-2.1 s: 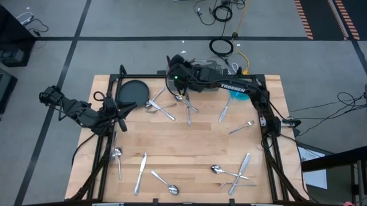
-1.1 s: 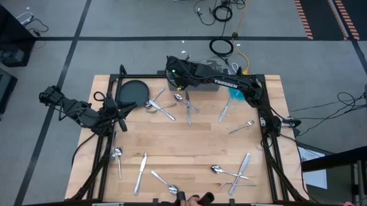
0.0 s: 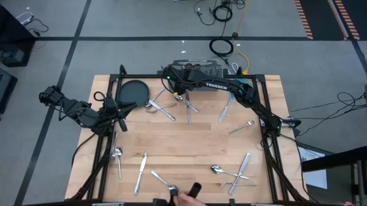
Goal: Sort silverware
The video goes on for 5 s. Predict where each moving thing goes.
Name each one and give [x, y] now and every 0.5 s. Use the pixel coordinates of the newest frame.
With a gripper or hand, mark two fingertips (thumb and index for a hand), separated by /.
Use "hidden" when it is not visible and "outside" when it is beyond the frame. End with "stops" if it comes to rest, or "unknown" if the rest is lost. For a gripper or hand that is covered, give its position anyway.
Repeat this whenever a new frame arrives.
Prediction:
human hand: [175, 197]/[185, 193] [184, 199]/[194, 196] [193, 201]/[204, 199] outside outside outside outside outside outside outside outside
robot's left gripper: [137, 103]/[138, 105] [137, 103]/[138, 105] [137, 103]/[138, 105] [149, 139]/[149, 141] [144, 173]/[145, 175] [153, 170]/[154, 172] [155, 167]/[156, 169] [155, 167]/[155, 169] [157, 162]/[157, 164] [162, 145]/[162, 147] [168, 126]/[169, 128]
robot's right gripper: [179, 73]/[178, 73] [181, 72]/[177, 70] [185, 61]/[181, 57] [221, 43]/[223, 34] [237, 72]/[240, 62] [222, 136]/[221, 128] [222, 168]/[223, 162] [224, 177]/[225, 171] [230, 166]/[234, 162] [246, 169]/[251, 167] [244, 160]/[250, 159]

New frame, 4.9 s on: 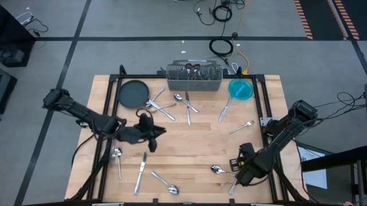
silver fork: [237, 185] [237, 185] [237, 185] [237, 185] [237, 185] [237, 185] [237, 185] [235, 183] [234, 179] [230, 168] [219, 152]
silver spoon: [228, 172] [228, 172] [228, 172] [228, 172] [228, 172] [228, 172] [228, 172] [228, 172] [228, 172] [229, 165] [229, 164]
robot's left gripper: [166, 129]/[167, 130] [170, 119]/[171, 121] stops
robot's right gripper: [244, 162]/[250, 161] [234, 160]/[240, 159] [236, 162]/[242, 163] [239, 171]/[238, 164] [247, 169]/[243, 163] [244, 175]/[239, 170] [243, 173]/[239, 169] [242, 170]/[241, 170] [239, 170]/[239, 170] [234, 162]/[234, 162] [227, 149]/[227, 149]

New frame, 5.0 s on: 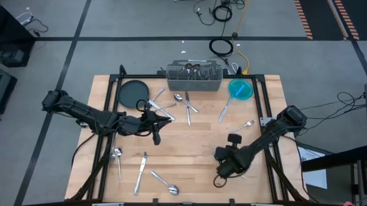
silver table knife: hidden hidden [218, 126] [213, 102] [200, 71] [191, 57] [185, 60] [184, 60] [184, 60] [182, 63] [179, 68]
silver fork: [219, 152] [220, 147] [212, 141] stops
human hand: outside outside outside outside outside outside [185, 201]/[196, 200] [184, 198]/[195, 195] [182, 194]/[194, 190] [180, 193]/[192, 188] [177, 194]/[191, 189]
robot's left gripper: [171, 118]/[172, 120] [171, 118]/[172, 120] [171, 118]/[172, 120] [170, 116]/[171, 118] [161, 106]/[162, 108] [160, 105]/[161, 107] stops
robot's right gripper: [227, 150]/[227, 150] [235, 138]/[235, 138] [229, 125]/[229, 125] [217, 97]/[217, 97] [201, 62]/[201, 62] [187, 58]/[187, 58] [183, 61]/[183, 61] [182, 63]/[182, 63] [183, 62]/[183, 62] [182, 63]/[182, 63] [180, 64]/[178, 64]

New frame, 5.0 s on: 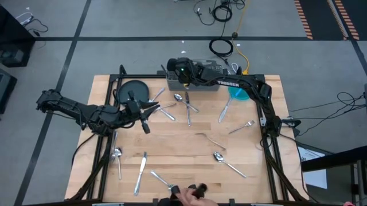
silver fork: [211, 141] [211, 141] [211, 141] [211, 141] [211, 141] [211, 141] hidden [206, 103] [206, 69] [202, 69] [202, 69]
robot's left gripper: [159, 102]/[160, 105] [158, 97]/[159, 99] [156, 92]/[157, 94] [157, 104]/[157, 106] [158, 101]/[157, 104] [158, 102]/[158, 105] [158, 103]/[158, 105] [158, 101]/[158, 103] stops
robot's right gripper: [180, 63]/[178, 63] [186, 45]/[184, 43] [204, 71]/[204, 68] [217, 127]/[218, 125] [209, 142]/[211, 137] [205, 140]/[208, 134] [206, 136]/[206, 136] [195, 93]/[195, 93] [204, 61]/[204, 61] [198, 63]/[198, 63] [197, 64]/[198, 64]

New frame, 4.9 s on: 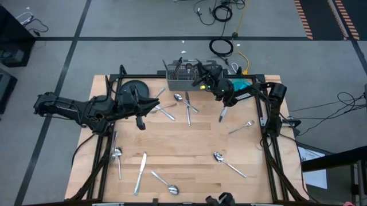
silver fork: [202, 68] [203, 71] [204, 74] [205, 75] stops
silver table knife: [227, 108] [227, 108] [227, 108] [227, 108] [227, 108] [226, 108] [225, 109] [220, 115] stops
robot's left gripper: [159, 100]/[160, 102] [159, 100]/[160, 102] [159, 100]/[160, 102] [160, 101]/[160, 103] [159, 100]/[160, 102] [160, 101]/[160, 103] [160, 103]/[161, 106] [160, 103]/[161, 106] [162, 101]/[163, 103] [174, 108]/[174, 110] [174, 108]/[174, 110]
robot's right gripper: [198, 64]/[198, 64] [197, 64]/[200, 63] [198, 60]/[203, 59] [224, 83]/[229, 81] [228, 97]/[232, 97] [225, 103]/[229, 104] [225, 107]/[226, 107] [219, 112]/[220, 112] [220, 115]/[220, 115] [223, 107]/[223, 107] [222, 103]/[222, 103]

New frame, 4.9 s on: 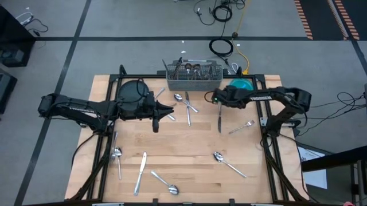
silver table knife: [220, 117] [215, 122] [214, 128] [212, 131] [211, 131] [211, 131] [211, 132] [209, 134] [207, 137] stops
robot's left gripper: [174, 108]/[174, 110] [173, 110]/[173, 112] [176, 114]/[176, 116] [190, 126]/[190, 127] [200, 121]/[200, 121] [198, 122]/[198, 122] [197, 120]/[197, 120] [193, 125]/[193, 125] [190, 130]/[190, 130] stops
robot's right gripper: [225, 101]/[225, 101] [209, 112]/[209, 112] [198, 124]/[198, 124] [213, 115]/[213, 115] [226, 121]/[226, 121] [227, 125]/[227, 125] [227, 125]/[227, 125] [228, 129]/[228, 129] [222, 145]/[225, 144] [214, 144]/[220, 137] [210, 142]/[215, 134]

